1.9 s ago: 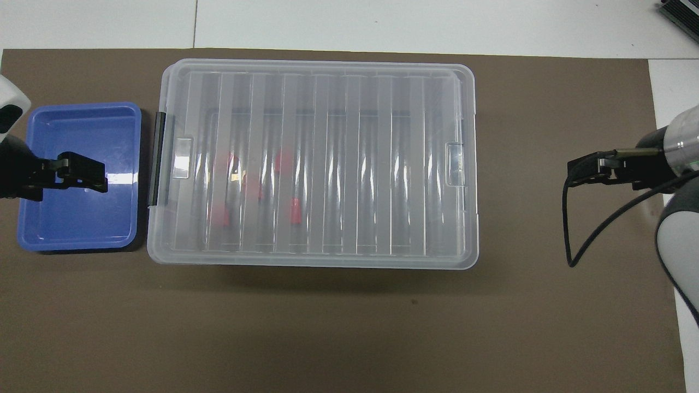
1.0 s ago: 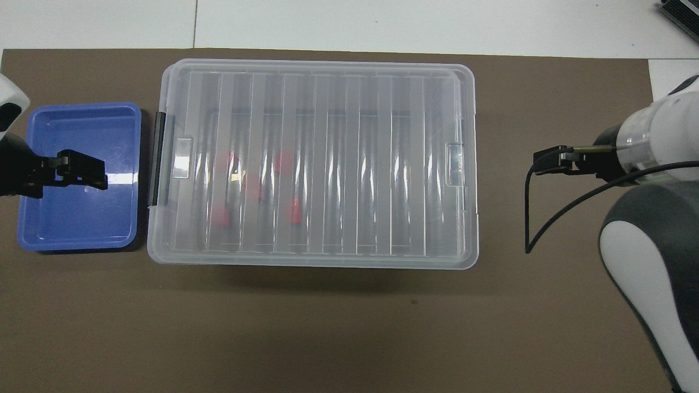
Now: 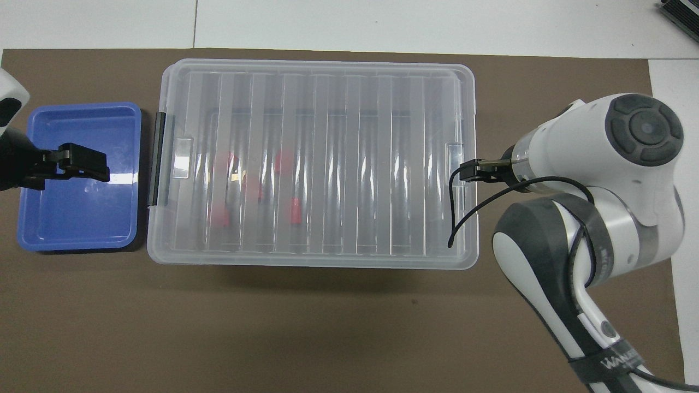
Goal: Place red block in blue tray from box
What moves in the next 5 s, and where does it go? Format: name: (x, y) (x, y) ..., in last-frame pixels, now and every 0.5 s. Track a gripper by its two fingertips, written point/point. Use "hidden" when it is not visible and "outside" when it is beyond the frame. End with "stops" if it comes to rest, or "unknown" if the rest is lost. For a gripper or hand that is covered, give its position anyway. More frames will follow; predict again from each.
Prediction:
clear plastic lid: (317, 164) (317, 164) (334, 164) (372, 164) (402, 165) (421, 166) (431, 167) (434, 167) (438, 167) stops
robot's left gripper: (102, 173)/(41, 181) (103, 173)/(41, 182) (108, 167)/(48, 175) (136, 151)/(80, 163) (202, 145)/(151, 158) (240, 149)/(195, 162) (251, 165)/(209, 177) (260, 172)/(220, 183) (272, 176)/(234, 187) (268, 179)/(232, 189) (269, 185)/(234, 193)
robot's right gripper: (517, 178)/(470, 176) (508, 188)/(462, 188) (525, 183)/(480, 188) (564, 174)/(522, 187) (590, 172)/(552, 193) (603, 171)/(568, 196) (610, 171)/(575, 197) (612, 171)/(578, 197) (615, 171)/(581, 197) (621, 172)/(586, 197) (631, 175)/(593, 200)

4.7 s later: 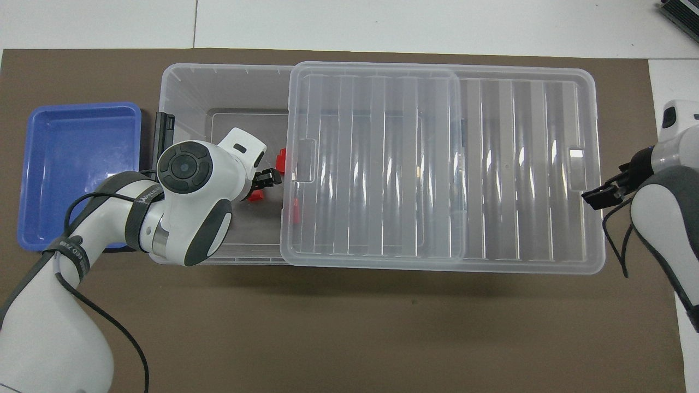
red block: (253, 188) (253, 188) (251, 184) (229, 169) (164, 150) (65, 152) (61, 157) (77, 161) (88, 172) (96, 180) (99, 182)
robot's left gripper: (268, 180)/(232, 189) (269, 185)/(235, 193) (260, 188)/(246, 191) (238, 162)/(223, 166) (177, 147)/(159, 151) (71, 152)/(52, 153) (67, 161)/(51, 162) (83, 163)/(68, 164) (97, 176)/(82, 177) (102, 181)/(88, 183) (105, 183)/(91, 185)
robot's right gripper: (622, 171)/(587, 197) (642, 185)/(598, 204) (631, 195)/(576, 195) (627, 180)/(567, 173) (627, 169)/(567, 161) (640, 173)/(579, 164) (648, 182)/(588, 171) (648, 189)/(587, 179) (646, 187)/(587, 177) (644, 172)/(588, 161) (633, 150)/(622, 148)

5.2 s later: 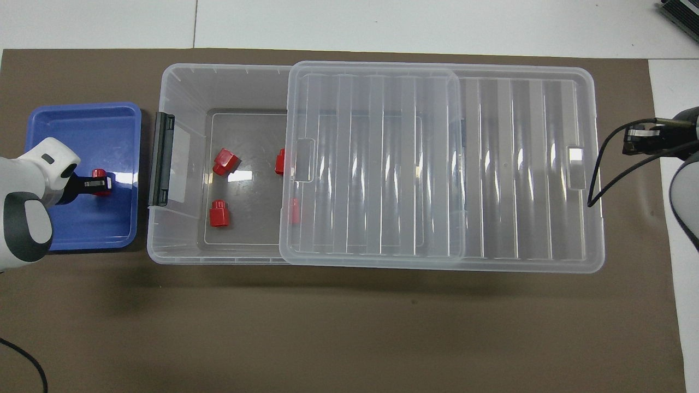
clear plastic lid: (442, 167) (442, 167) (436, 167) (409, 166) (368, 165) (345, 165) (328, 164) (319, 164) stops
robot's left gripper: (106, 184)/(92, 185) (109, 184)/(88, 186) (95, 173)/(73, 176) (51, 163)/(14, 167) (45, 166)/outside (55, 166)/outside (60, 166)/outside (57, 166)/outside (41, 161)/outside (56, 149)/outside (56, 148)/outside
robot's right gripper: (628, 149)/(627, 148) (612, 150)/(612, 150) (595, 150)/(595, 150) (567, 152)/(567, 152) (529, 158)/(528, 158) (506, 164)/(505, 164) (489, 169)/(489, 169) (483, 171)/(483, 171) (481, 171)/(481, 171) (500, 177)/(500, 177) (562, 176)/(540, 174)

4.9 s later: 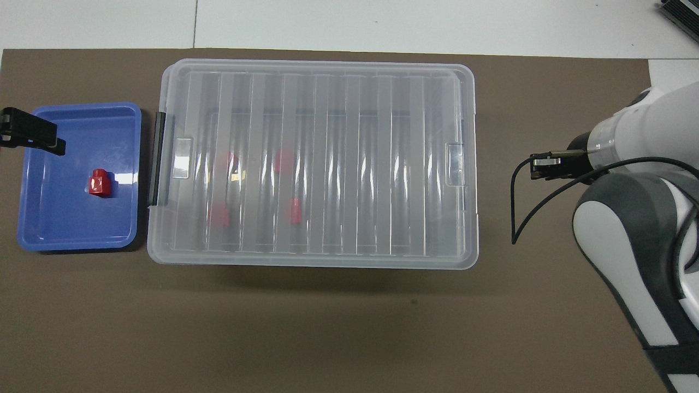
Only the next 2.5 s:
robot's left gripper: (56, 147)/outside (61, 154)/outside (61, 155)/outside (65, 165)/(3, 169) (71, 164)/(10, 168) (76, 167)/(16, 171)
robot's right gripper: (544, 174)/(534, 174) (630, 174)/(575, 166) (673, 177)/(614, 166) (660, 181)/(600, 172) (652, 186)/(593, 178) (651, 187)/(592, 178)

